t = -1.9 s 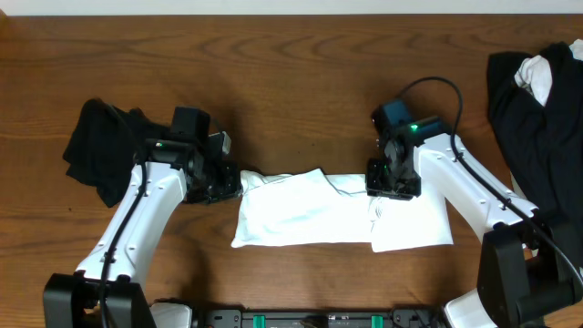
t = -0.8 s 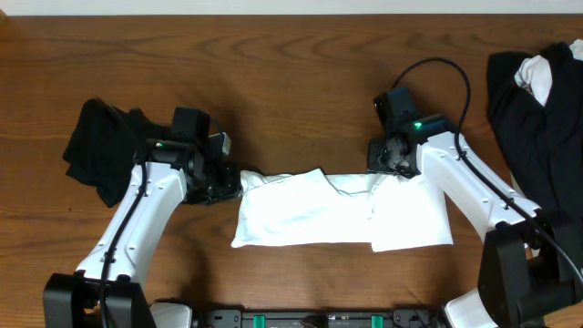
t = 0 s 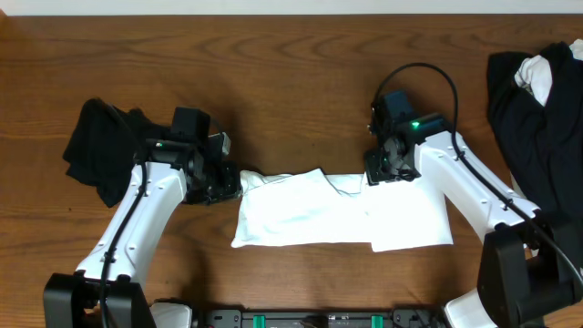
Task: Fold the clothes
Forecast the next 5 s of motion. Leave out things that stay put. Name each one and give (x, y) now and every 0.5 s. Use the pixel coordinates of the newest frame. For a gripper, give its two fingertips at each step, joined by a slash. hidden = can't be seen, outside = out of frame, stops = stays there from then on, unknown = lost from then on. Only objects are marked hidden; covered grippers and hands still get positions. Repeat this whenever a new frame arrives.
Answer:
white T-shirt with green print: (345, 210) (345, 210) (345, 210) (344, 207) (343, 204) (343, 204) (343, 204) (343, 204) (337, 203) (305, 199) (275, 195)
robot's left gripper: (231, 192)/(242, 190) (230, 194)/(242, 191) (230, 194)/(242, 191) (230, 194)/(242, 191) (230, 194)/(242, 191) (226, 195)/(246, 191) (222, 198)/(252, 192) (233, 212)/(261, 205) (259, 212)/(260, 212) (220, 205)/(221, 205) (188, 185)/(189, 185)
robot's right gripper: (370, 175)/(395, 171) (371, 179)/(393, 169) (371, 185)/(388, 176) (383, 166)/(383, 166) (381, 155)/(386, 153) (379, 174)/(383, 174) (381, 195)/(385, 194) (380, 194)/(384, 194) (380, 194)/(384, 194) (376, 170)/(387, 170) (412, 159)/(425, 160)

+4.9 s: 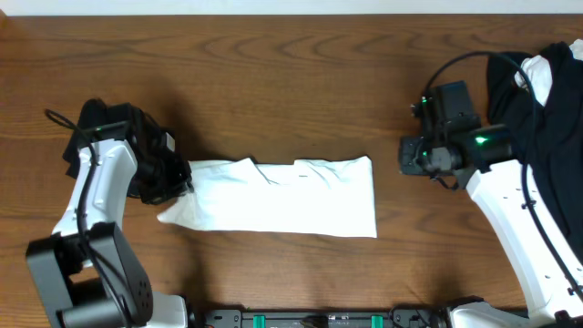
white T-shirt with green print: (279, 196) (259, 192) (239, 188) (263, 191) (283, 192) (296, 191) (303, 190) (303, 190) (303, 190) (304, 191) (311, 194)
robot's left gripper: (190, 189)/(191, 188) (184, 186)/(185, 185) (161, 169)/(162, 169) (244, 170)/(244, 170) (294, 182)/(295, 182) (323, 184)/(325, 184) (343, 187)/(366, 191) (271, 156)/(293, 154) (254, 122)/(276, 123) (258, 158)/(277, 158) (256, 190)/(256, 190)
robot's right gripper: (405, 158)/(419, 159) (428, 163)/(442, 165) (428, 165)/(442, 166) (428, 166)/(442, 168) (427, 169)/(441, 171) (427, 169)/(441, 171) (425, 169)/(441, 171) (383, 175)/(398, 173) (308, 201)/(318, 196) (312, 214)/(324, 211) (337, 205)/(350, 201)

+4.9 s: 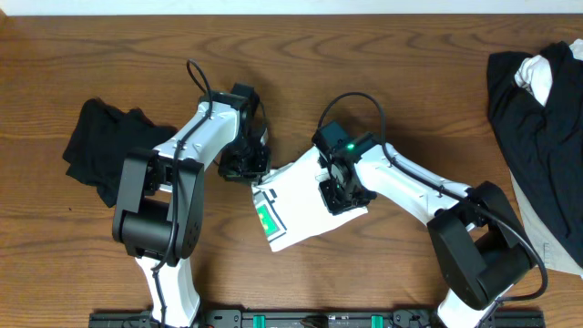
white T-shirt with green print: (309, 195) (326, 185) (328, 182) (328, 182) (328, 182) (328, 182) (328, 182) (328, 182) (330, 185) (302, 172) (223, 149)
robot's left gripper: (257, 186)/(258, 186) (265, 201)/(266, 201) (261, 194)/(262, 194) (273, 154)/(297, 162) (291, 163)/(312, 170) (280, 154)/(302, 157) (298, 140)/(319, 146) (307, 138)/(328, 144) (327, 156)/(340, 160) (309, 154)/(310, 154) (195, 100)/(197, 100)
robot's right gripper: (334, 208)/(347, 204) (353, 177)/(372, 172) (364, 155)/(385, 148) (356, 166)/(377, 162) (356, 171)/(378, 166) (357, 171)/(378, 167) (357, 172)/(379, 168) (358, 174)/(380, 170) (359, 174)/(380, 170) (360, 176)/(381, 171) (361, 178)/(383, 174)

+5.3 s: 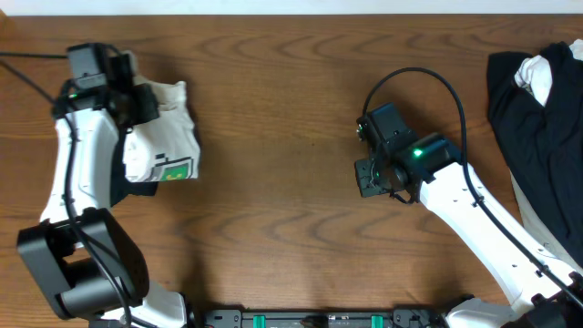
white T-shirt with green print: (159, 134) (141, 137) (120, 139) (116, 144) stops
robot's left gripper: (143, 106)/(145, 105) (113, 113)/(115, 112) (81, 123)/(88, 119) (64, 137)/(94, 113) (109, 127)/(130, 106) (210, 134)/(248, 128) (230, 150)/(272, 153) (224, 156)/(269, 166) (195, 186)/(243, 190) stops
robot's right gripper: (362, 179)/(383, 175) (362, 179)/(383, 174) (362, 178)/(384, 174) (362, 178)/(384, 174) (360, 178)/(385, 174) (342, 163)/(387, 161) (369, 148)/(415, 147) (379, 155)/(429, 153) (389, 207)/(435, 209) (380, 216)/(425, 216) (386, 217)/(430, 220)

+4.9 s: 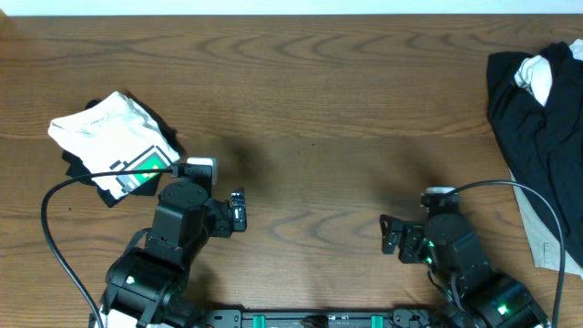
robot's left gripper: (195, 186)/(243, 190) (195, 186)/(243, 190) (195, 186)/(243, 190) (195, 186)/(243, 190) (195, 186)/(243, 190) (195, 186)/(243, 190) (176, 212)/(222, 209) (153, 182)/(198, 174) (157, 188)/(201, 180) stops
robot's right gripper: (382, 217)/(426, 218) (418, 202)/(462, 210) (421, 181)/(471, 177) stops

